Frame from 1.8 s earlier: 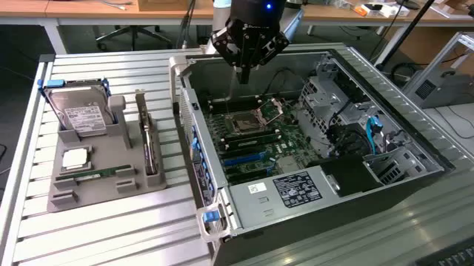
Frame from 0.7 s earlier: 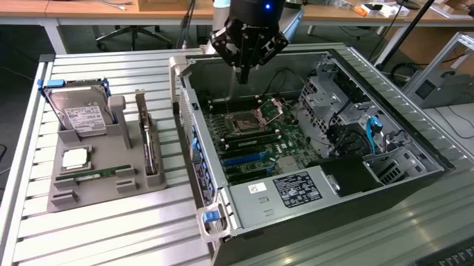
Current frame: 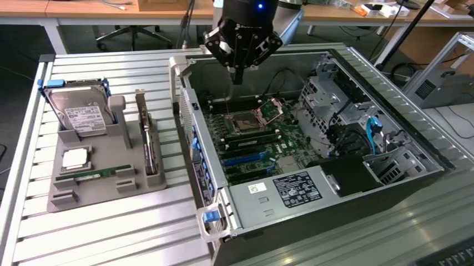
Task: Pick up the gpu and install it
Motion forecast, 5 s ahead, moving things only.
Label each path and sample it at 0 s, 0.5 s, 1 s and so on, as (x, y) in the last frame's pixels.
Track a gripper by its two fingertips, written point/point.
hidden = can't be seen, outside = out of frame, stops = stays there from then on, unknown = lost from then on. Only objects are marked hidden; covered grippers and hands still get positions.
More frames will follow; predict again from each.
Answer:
gripper: (237, 80)/(237, 80) (229, 80)/(229, 80) (222, 81)/(222, 81) (216, 82)/(216, 82) (209, 82)/(209, 82) (204, 83)/(204, 83) (197, 84)/(197, 84) (188, 84)/(187, 84) (178, 85)/(178, 85) (170, 86)/(170, 86) (167, 86)/(167, 86)

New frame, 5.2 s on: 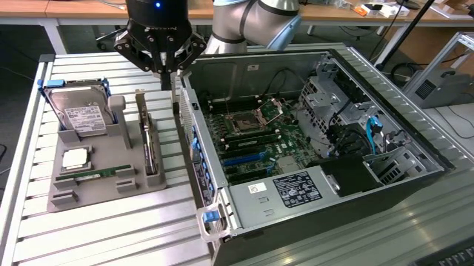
gripper: (167, 86)/(166, 86) (167, 86)/(166, 86) (167, 86)/(166, 86) (166, 86)/(165, 86) (160, 87)/(159, 87) (150, 87)/(149, 87) (146, 87)/(146, 87) stops

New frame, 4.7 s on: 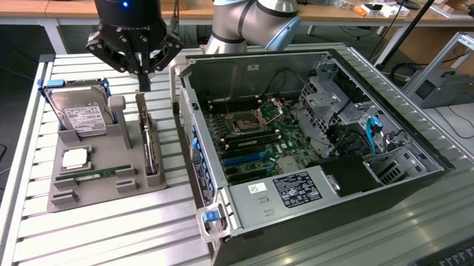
gripper: (146, 87)/(145, 87) (142, 88)/(142, 88) (138, 88)/(138, 88) (137, 89)/(136, 89) (137, 90)/(136, 90) (135, 94)/(135, 94) (135, 97)/(134, 97) stops

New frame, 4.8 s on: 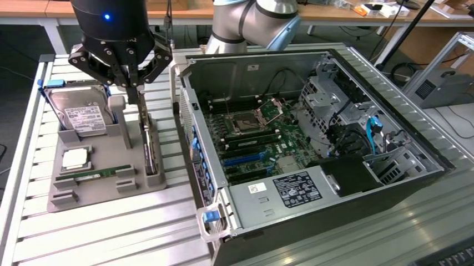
gripper: (135, 100)/(135, 100) (141, 99)/(128, 100) (146, 98)/(124, 100) (146, 101)/(124, 102) (147, 105)/(126, 107) (148, 110)/(127, 111) (148, 114)/(128, 116) (149, 115)/(128, 117) (149, 118)/(129, 120) (150, 121)/(130, 123) (150, 124)/(131, 126)

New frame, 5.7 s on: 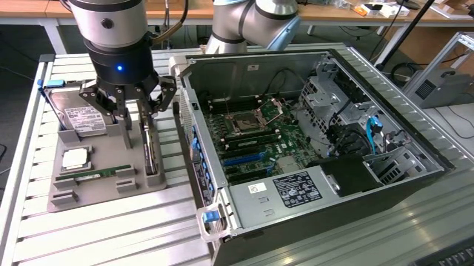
gripper: (150, 124)/(131, 126) (150, 122)/(131, 124) (152, 121)/(133, 123) (152, 123)/(134, 125) (153, 127)/(134, 129) (153, 130)/(135, 132) (154, 134)/(136, 136) (155, 138)/(137, 140) stops

